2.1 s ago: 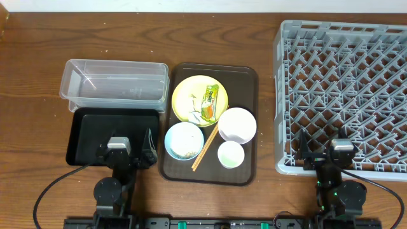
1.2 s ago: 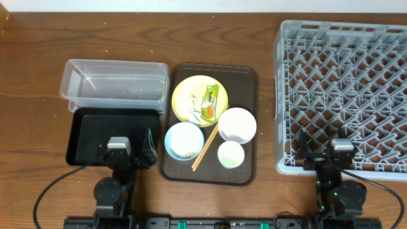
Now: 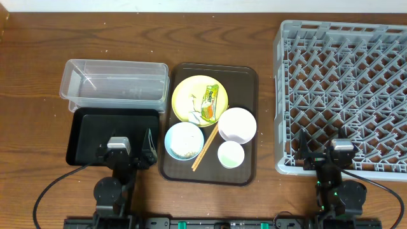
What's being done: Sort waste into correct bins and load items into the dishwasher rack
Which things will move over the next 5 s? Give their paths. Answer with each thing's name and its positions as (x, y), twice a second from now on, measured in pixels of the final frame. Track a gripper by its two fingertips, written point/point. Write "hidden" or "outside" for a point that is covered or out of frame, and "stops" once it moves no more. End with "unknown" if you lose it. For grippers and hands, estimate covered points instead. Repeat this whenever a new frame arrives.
crumpled white tissue: (194, 113) (194, 113) (194, 113) (194, 113) (194, 113) (194, 113) (194, 113) (193, 113) hidden (134, 90) (134, 90)
robot's left gripper: (116, 131)/(148, 131) (114, 136)/(147, 135) (122, 134)/(154, 133) (130, 123)/(160, 121) (159, 88)/(186, 90) (177, 97)/(201, 101) (186, 107)/(199, 110) (192, 108)/(193, 108) (155, 71)/(156, 71) (129, 72)/(144, 70) (183, 84)/(201, 87)

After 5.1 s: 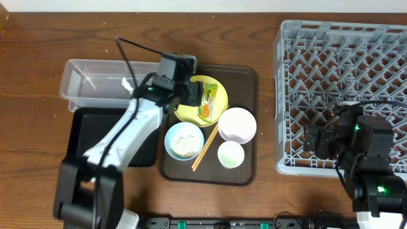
green and orange snack wrapper: (207, 102) (208, 102) (188, 98) (167, 93) (147, 88) stops
light blue bowl: (184, 141) (184, 141) (184, 141) (184, 141) (184, 141) (184, 141) (184, 141) (184, 141) (184, 141) (178, 137) (157, 127)
robot's left gripper: (186, 88)/(203, 91) (196, 103)/(214, 108) (208, 109)/(208, 109) (171, 80)/(172, 80) (125, 77)/(139, 74) (145, 106)/(159, 104) (182, 129)/(197, 131) (196, 143)/(210, 147) (202, 146)/(204, 147) (199, 144)/(200, 144) (171, 124)/(172, 124)

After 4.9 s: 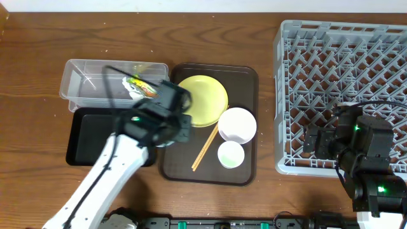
light blue bowl: (163, 127) (132, 125) (136, 127) (137, 129) (130, 126) (130, 123) (130, 121) (130, 118) (127, 115) (128, 117) (131, 119)
leftover rice: hidden (130, 131) (130, 139) (130, 146) (130, 149) (129, 147) stops
robot's left gripper: (183, 127)/(184, 127) (145, 118)/(145, 117) (143, 116)/(143, 116) (133, 117)/(133, 116) (124, 114)/(123, 113) (122, 110)/(122, 110) stops

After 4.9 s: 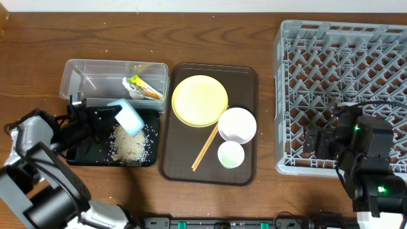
light blue bowl: (128, 117) (144, 125) (167, 132) (180, 138) (185, 142) stops
pale green cup: (231, 155) (231, 155) (231, 155) (231, 155) (231, 155) (228, 147) (220, 128) (213, 108) (219, 104) (228, 102) (236, 102)
robot's left gripper: (120, 108)/(120, 108) (151, 121)/(151, 121) (187, 134)/(188, 134) (197, 145)/(204, 148) (196, 134)/(210, 140) (214, 146)/(228, 154) (222, 153)/(222, 153) (201, 105)/(202, 105) (208, 104)/(208, 104) (217, 102)/(217, 102) (231, 105)/(231, 105)
robot's right gripper: (304, 127)/(340, 128) (304, 127)/(340, 128) (304, 127)/(340, 128) (304, 127)/(340, 128) (304, 127)/(340, 128) (304, 127)/(340, 128) (304, 127)/(340, 129) (300, 116)/(336, 115) (275, 122)/(301, 116) (260, 124)/(263, 107) (256, 126)/(253, 102)

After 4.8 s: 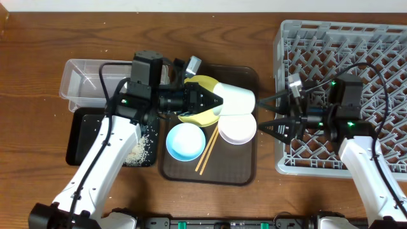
pale green cup: (233, 101) (240, 104) (246, 107) (246, 107) (247, 106) (255, 101) (264, 96) (312, 104) (353, 124) (362, 135) (359, 136)
robot's left gripper: (223, 102)/(223, 101) (235, 108)/(235, 108) (235, 107)/(235, 107) (235, 108)/(235, 108) (224, 114)/(231, 113) (183, 106)/(197, 107) (158, 124)/(173, 123) stops
robot's right gripper: (258, 125)/(256, 104) (255, 123)/(252, 97) (249, 123)/(244, 99) (248, 118)/(245, 102) (246, 114)/(245, 99) (245, 96)/(249, 85) (256, 98)/(268, 94) (309, 99)/(330, 100) (357, 120)/(380, 127) (356, 127)/(377, 135) (352, 129)/(373, 138)

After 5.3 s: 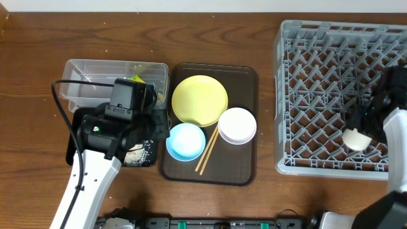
pale pink bowl: (237, 126) (237, 126) (237, 126) (237, 126) (237, 126) (237, 126) (237, 126) (237, 124) (253, 100) (290, 56) (313, 36)
robot's left gripper: (155, 123)/(170, 122) (155, 123)/(170, 122) (155, 123)/(170, 122) (154, 123)/(172, 122) (151, 131)/(170, 130) stops
robot's right gripper: (354, 126)/(373, 134) (360, 118)/(380, 127) (353, 124)/(373, 133) (346, 121)/(372, 133) (306, 85)/(327, 87) (244, 108)/(264, 100) (245, 118)/(258, 115) (251, 124)/(251, 123) (267, 93)/(267, 93) (322, 57)/(322, 57) (341, 26)/(341, 26)

